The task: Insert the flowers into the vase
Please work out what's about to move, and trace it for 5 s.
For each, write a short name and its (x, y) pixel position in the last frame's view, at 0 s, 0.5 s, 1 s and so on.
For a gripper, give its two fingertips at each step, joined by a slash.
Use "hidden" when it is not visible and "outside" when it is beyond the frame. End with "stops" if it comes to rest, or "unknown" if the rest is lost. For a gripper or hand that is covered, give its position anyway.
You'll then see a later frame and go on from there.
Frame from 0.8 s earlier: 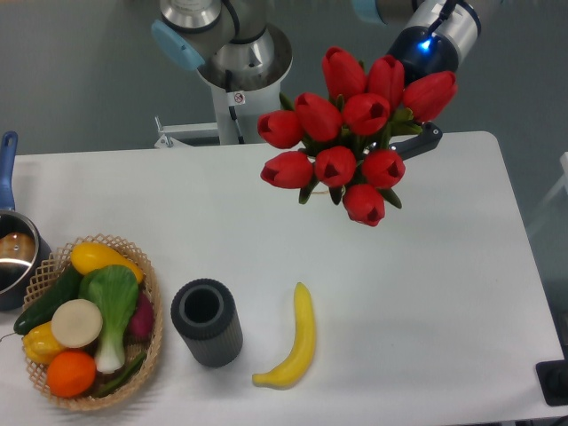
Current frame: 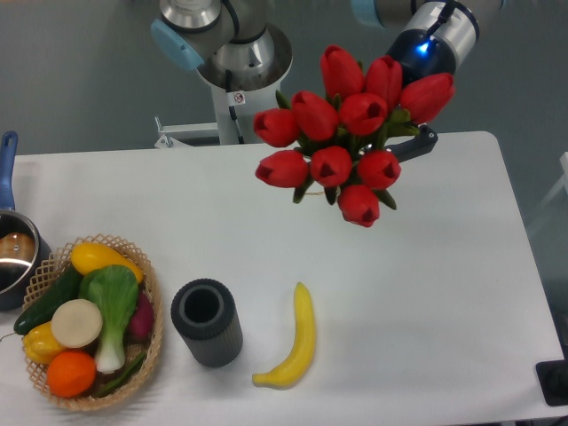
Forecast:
red tulip bouquet: (348, 140) (294, 163) (251, 162) (234, 165) (226, 195) (218, 225) (209, 240) (199, 251) (197, 259) (196, 266) (195, 271)
gripper: (344, 180)/(329, 171) (304, 199)/(293, 190) (265, 214)/(257, 206) (244, 223)/(237, 214) (226, 244)/(219, 234) (220, 267)/(214, 257) (212, 286)/(206, 276) (205, 288)/(199, 279) (204, 293)/(198, 282) (201, 299)/(195, 289) (201, 302)/(195, 291)

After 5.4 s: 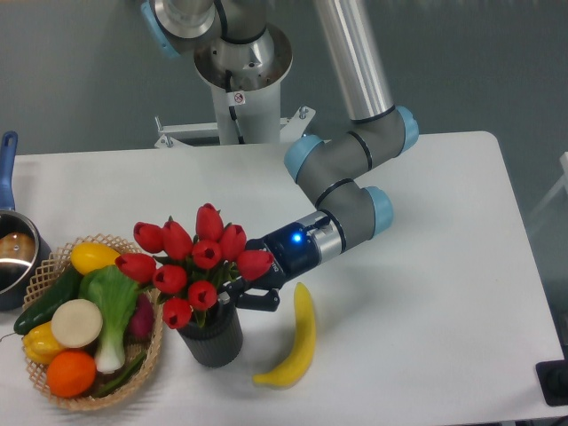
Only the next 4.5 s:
red tulip bouquet: (194, 273) (196, 273) (199, 277) (208, 291) (197, 297) (188, 301) (184, 301) stops
gripper: (201, 304)/(195, 292) (203, 306)/(195, 294) (204, 309)/(196, 295) (208, 313)/(195, 291) (214, 317)/(195, 284) (238, 323)/(206, 274) (231, 295)/(197, 247) (269, 260)/(231, 225) (332, 207)/(283, 187) (416, 133)/(368, 117)

